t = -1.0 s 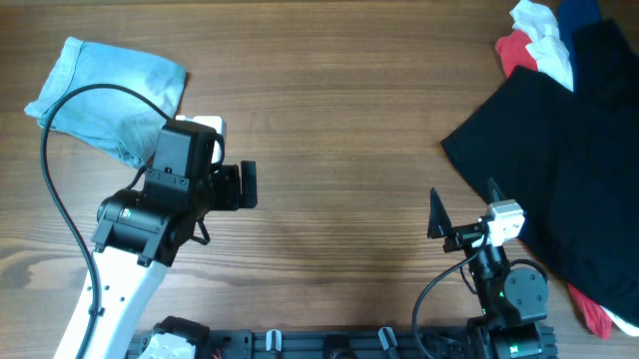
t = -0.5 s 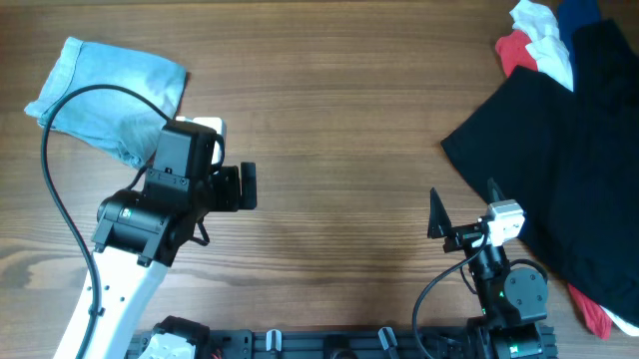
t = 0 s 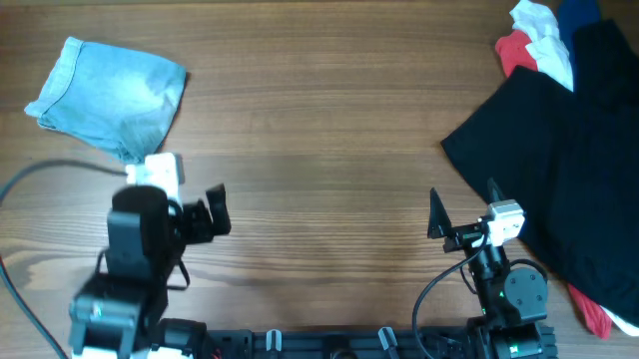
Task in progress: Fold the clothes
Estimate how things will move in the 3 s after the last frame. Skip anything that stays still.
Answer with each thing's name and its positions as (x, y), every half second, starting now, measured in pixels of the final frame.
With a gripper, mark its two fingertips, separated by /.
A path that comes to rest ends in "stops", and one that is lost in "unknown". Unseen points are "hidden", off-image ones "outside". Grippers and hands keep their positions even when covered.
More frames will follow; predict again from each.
robot's left gripper: (164, 193)/(220, 189) (178, 185)/(230, 188) (175, 182)/(230, 190) (186, 188)/(238, 197) stops

